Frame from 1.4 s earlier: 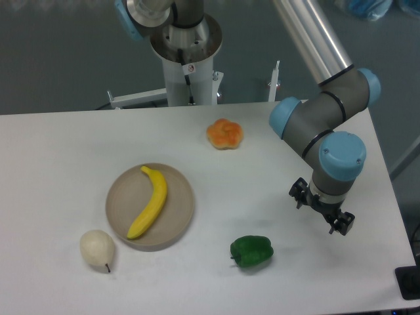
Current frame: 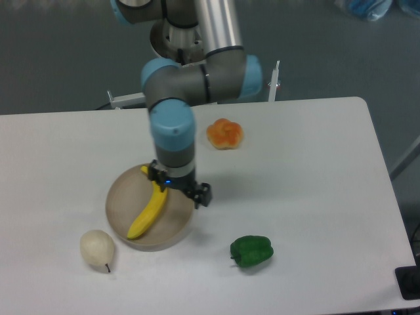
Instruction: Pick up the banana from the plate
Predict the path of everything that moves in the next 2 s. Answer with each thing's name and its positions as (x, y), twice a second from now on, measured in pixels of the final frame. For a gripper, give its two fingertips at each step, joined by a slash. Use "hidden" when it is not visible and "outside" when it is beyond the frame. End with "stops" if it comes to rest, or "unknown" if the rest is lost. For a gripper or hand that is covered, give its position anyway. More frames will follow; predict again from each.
yellow banana: (153, 203) (153, 203) (151, 205) (162, 204) (186, 198)
gripper: (191, 205)/(158, 191) (172, 214)/(140, 204) (163, 216)/(146, 210) (156, 213)/(156, 213) (204, 202)/(204, 202)

